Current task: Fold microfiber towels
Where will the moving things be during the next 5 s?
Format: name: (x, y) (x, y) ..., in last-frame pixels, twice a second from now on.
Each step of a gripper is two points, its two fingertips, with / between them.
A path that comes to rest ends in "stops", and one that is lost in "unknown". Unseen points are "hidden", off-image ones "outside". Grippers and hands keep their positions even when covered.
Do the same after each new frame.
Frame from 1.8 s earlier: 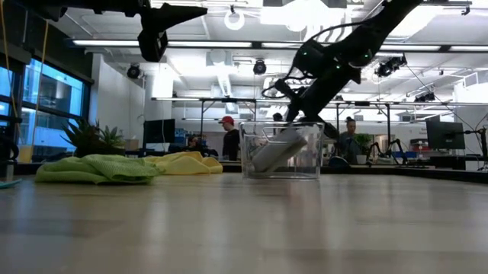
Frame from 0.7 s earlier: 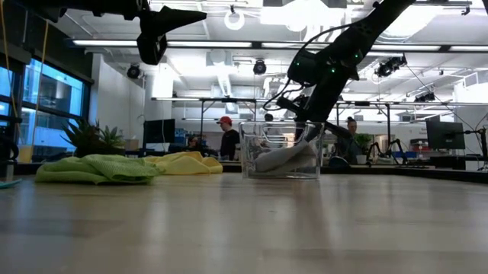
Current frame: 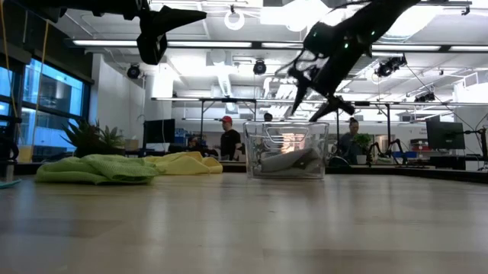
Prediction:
robot's right gripper: (291, 113)/(306, 123) (327, 45)/(338, 57) outside/(341, 13) outside outside outside outside outside outside outside/(340, 0) outside/(340, 1)

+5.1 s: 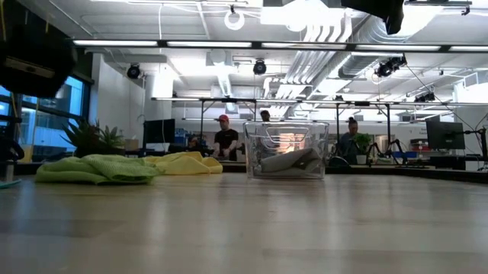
teal microfiber towel: (5, 184) (5, 184) (7, 191) (45, 195) (124, 186) (168, 190) stops
robot's left gripper: outside outside outside (122, 152)/(121, 152) (267, 71)/(267, 71) (272, 84)/(272, 84) (272, 83)/(272, 83) (271, 83)/(271, 83) (275, 80)/(275, 80) stops
robot's right gripper: outside/(340, 1) outside/(340, 0) outside/(340, 1) outside/(340, 1) outside/(340, 1) (335, 22)/(335, 55) (309, 92)/(311, 113) (293, 85)/(291, 109) (294, 90)/(293, 104) (295, 87)/(293, 101) (296, 93)/(295, 107)

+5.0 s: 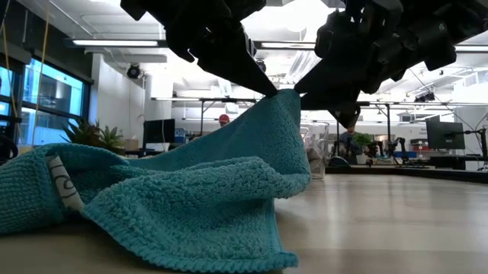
robot's left gripper: (275, 80)/(275, 80) (276, 79)/(276, 79) (276, 79)/(276, 79) (275, 80)/(275, 80) (276, 80)/(276, 80) (276, 80)/(276, 80) (260, 89)/(260, 87) (222, 61)/(219, 54) (196, 76)/(193, 66) (183, 96)/(181, 87) (184, 96)/(181, 87)
robot's right gripper: (296, 93)/(295, 107) (291, 88)/(290, 101) (265, 97)/(265, 111) (283, 86)/(282, 96) (292, 91)/(290, 101) (292, 93)/(292, 94) (294, 94)/(294, 94) (297, 96)/(297, 96) stops

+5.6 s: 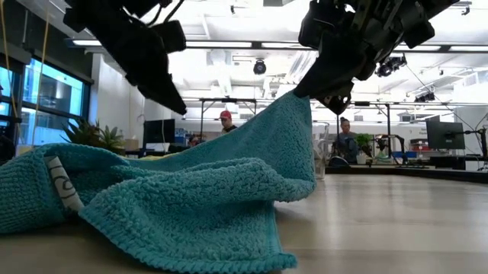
teal microfiber towel: (170, 190) (170, 190) (170, 190) (170, 190) (170, 190) (170, 190) (170, 190) (187, 171) (216, 139) (230, 103) (239, 86)
green microfiber towel: (100, 170) hidden hidden hidden hidden (102, 170) (108, 170) stops
robot's left gripper: (184, 103)/(183, 99) (169, 151)/(168, 149) (139, 143)/(129, 138) (110, 147)/(95, 137) (102, 149)/(82, 140) (105, 152)/(86, 144) (110, 154)/(102, 152) (106, 154)/(103, 153) (137, 80)/(137, 80) outside outside
robot's right gripper: (297, 96)/(297, 96) (297, 96)/(297, 96) (297, 97)/(297, 97) (296, 98)/(296, 98) (296, 98)/(296, 98) (296, 98)/(296, 98) (296, 97)/(296, 97) (296, 97)/(296, 97) (298, 38)/(298, 38) outside outside

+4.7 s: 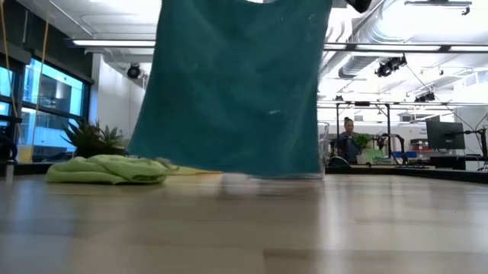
teal microfiber towel: (233, 88) (242, 85) (249, 93) (255, 100) (286, 146) (297, 166) (300, 175) (305, 182) (307, 184) (307, 187) (307, 190)
robot's left gripper: outside outside outside outside (149, 59)/(149, 59) (188, 88)/(188, 88) (193, 130)/(193, 130) (188, 137)/(188, 137) (181, 138)/(181, 138) (178, 138)/(177, 138) (164, 137)/(161, 140)
robot's right gripper: outside outside outside outside outside (422, 137)/(422, 137) (403, 150)/(403, 150) (404, 143)/(404, 143) stops

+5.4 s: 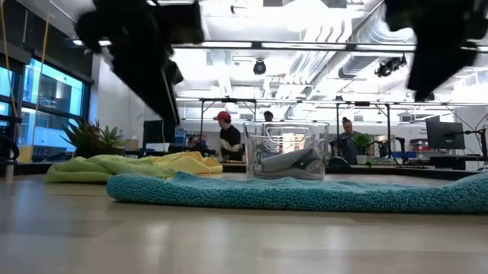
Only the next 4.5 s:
teal microfiber towel: (307, 193) (307, 193) (307, 193) (307, 193) (307, 193) (307, 193) (307, 192) (334, 188) (371, 176) (368, 166)
robot's left gripper: (177, 110)/(173, 107) (175, 24)/(171, 6) outside outside outside outside outside outside stops
robot's right gripper: (411, 91)/(418, 100) (422, 91)/(432, 118) (379, 47)/(386, 80) (365, 44)/(378, 75) (410, 148)/(439, 160) (422, 199)/(461, 207) (416, 205)/(432, 208) (420, 198)/(420, 198) (419, 147)/(419, 147) (332, 117)/(332, 117)

